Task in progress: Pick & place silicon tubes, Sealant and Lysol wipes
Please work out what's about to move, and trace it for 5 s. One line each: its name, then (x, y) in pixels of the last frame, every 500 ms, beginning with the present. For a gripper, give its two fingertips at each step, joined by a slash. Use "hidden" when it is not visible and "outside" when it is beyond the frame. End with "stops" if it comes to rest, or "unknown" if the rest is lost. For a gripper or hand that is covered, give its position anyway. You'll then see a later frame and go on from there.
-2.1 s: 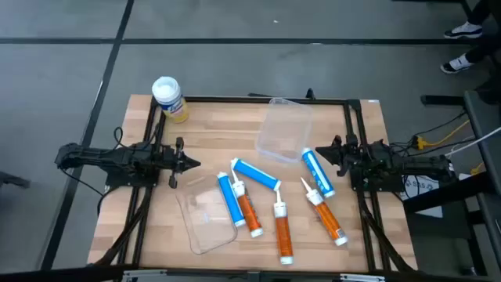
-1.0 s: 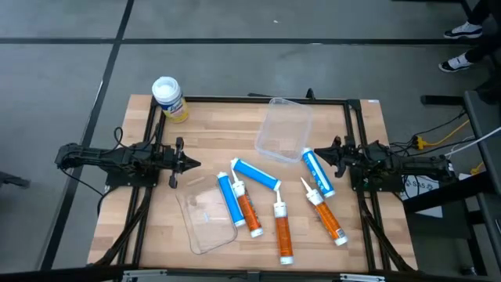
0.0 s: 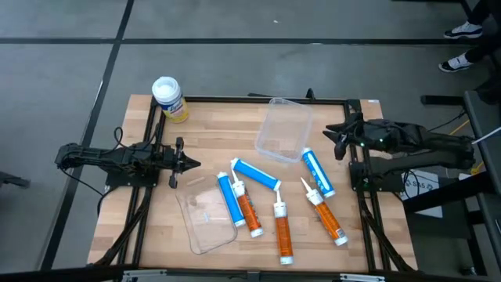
robot's right gripper: (322, 133)/(325, 128) (322, 138)/(326, 133) (321, 149)/(326, 145) (327, 149)/(332, 145) (325, 161)/(333, 155) (322, 171)/(331, 165) (320, 181)/(328, 175) (318, 184)/(326, 178) stops

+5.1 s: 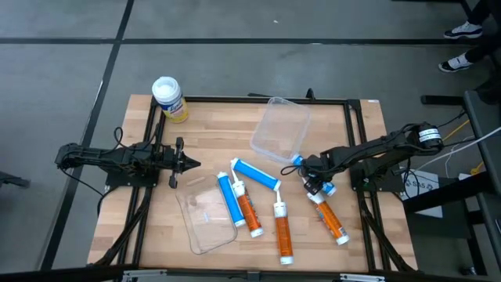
blue silicone tube: (314, 175) (314, 175) (314, 174) (313, 171) (312, 165) (312, 159) (319, 161) (324, 167) (327, 173) (328, 178) (324, 176)
robot's right gripper: (316, 185)/(323, 178) (316, 185)/(323, 178) (316, 184)/(322, 178) (313, 180)/(320, 174) (311, 173)/(317, 167) (311, 167)/(317, 162) (320, 170)/(326, 164) (325, 177)/(332, 171) (328, 186)/(335, 180) (329, 191)/(336, 185) (326, 188)/(332, 182)

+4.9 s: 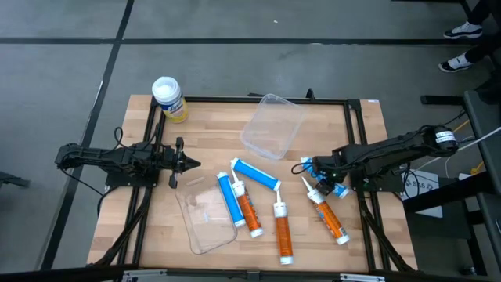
blue silicone tube: (324, 177) (322, 168) (321, 149) (323, 129) (323, 120) (318, 124) (311, 134) (308, 135) (306, 127) (291, 111) (270, 94)
robot's right gripper: (326, 189)/(332, 182) (321, 179)/(328, 173) (317, 156)/(324, 151) (316, 137)/(324, 131) (314, 125)/(323, 119) (305, 129)/(313, 120) (298, 145)/(301, 135) (297, 152)/(299, 141) (296, 139)/(299, 127) (288, 120)/(293, 108) (269, 108)/(274, 96)

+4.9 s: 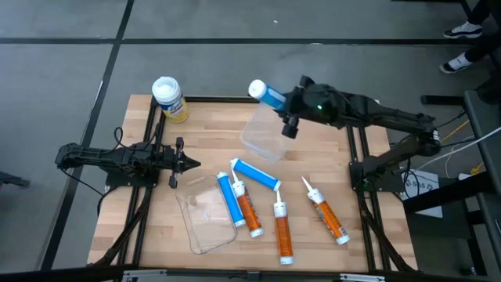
blue silicone tube: (272, 98) (264, 78) (254, 88) (251, 104) (249, 118) (258, 101) (270, 96) (279, 100) (291, 103) (300, 98) (295, 102)
clear plastic container: (273, 127) (273, 127) (273, 127) (273, 127) (273, 127) (273, 127) (273, 127) (273, 127) (275, 127) (281, 127) (284, 127)
robot's right gripper: (273, 109)/(278, 97) (262, 96)/(269, 87) (249, 103)/(254, 96) (245, 124)/(248, 116) (246, 135)/(250, 126) (253, 118)/(259, 112) (263, 107)/(271, 103) (267, 111)/(275, 108) (281, 113)/(290, 109) (296, 105)/(305, 102) (280, 113)/(287, 108)

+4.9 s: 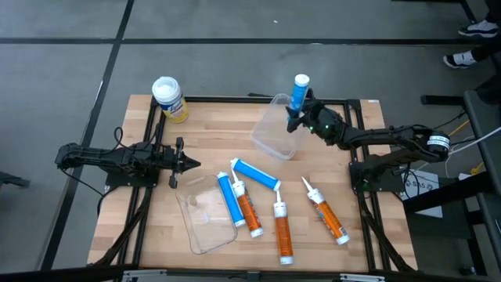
blue silicone tube: (297, 97) (285, 119) (283, 137) (300, 136) (305, 125) (307, 116) (306, 110) (304, 112) (306, 117) (308, 127) (307, 139)
clear plastic container: (284, 127) (283, 129) (283, 134) (295, 141) (300, 143) stops
robot's right gripper: (285, 108)/(292, 103) (270, 133)/(276, 126) (277, 151)/(280, 144) (304, 147)/(310, 140) (307, 132)/(314, 127) (299, 127)/(307, 123) (298, 119)/(308, 117) (296, 122)/(306, 119) (300, 127)/(310, 125) (303, 138)/(313, 136) (303, 152)/(313, 149)

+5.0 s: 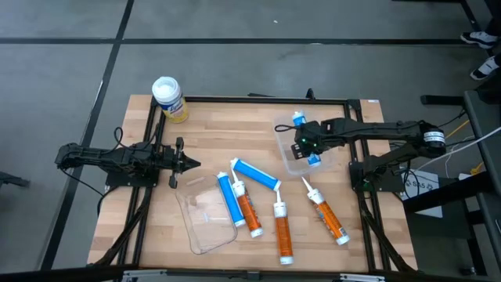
blue silicone tube: (307, 139) (313, 146) (311, 146) (308, 146) (305, 147) (301, 148) (297, 149) stops
orange sealant tube: (327, 215) (326, 218) (323, 220) (321, 222) (318, 224) (315, 226) (312, 229) (305, 233) (308, 231) (310, 229) (312, 229)
robot's right gripper: (303, 152)/(313, 149) (310, 158)/(320, 156) (309, 159)/(319, 157) (307, 161)/(317, 158) (306, 160)/(317, 157) (301, 157)/(310, 154) (296, 147)/(303, 144) (287, 148)/(287, 148) (271, 149)/(271, 148) (281, 182)/(281, 182) (304, 202)/(304, 202)

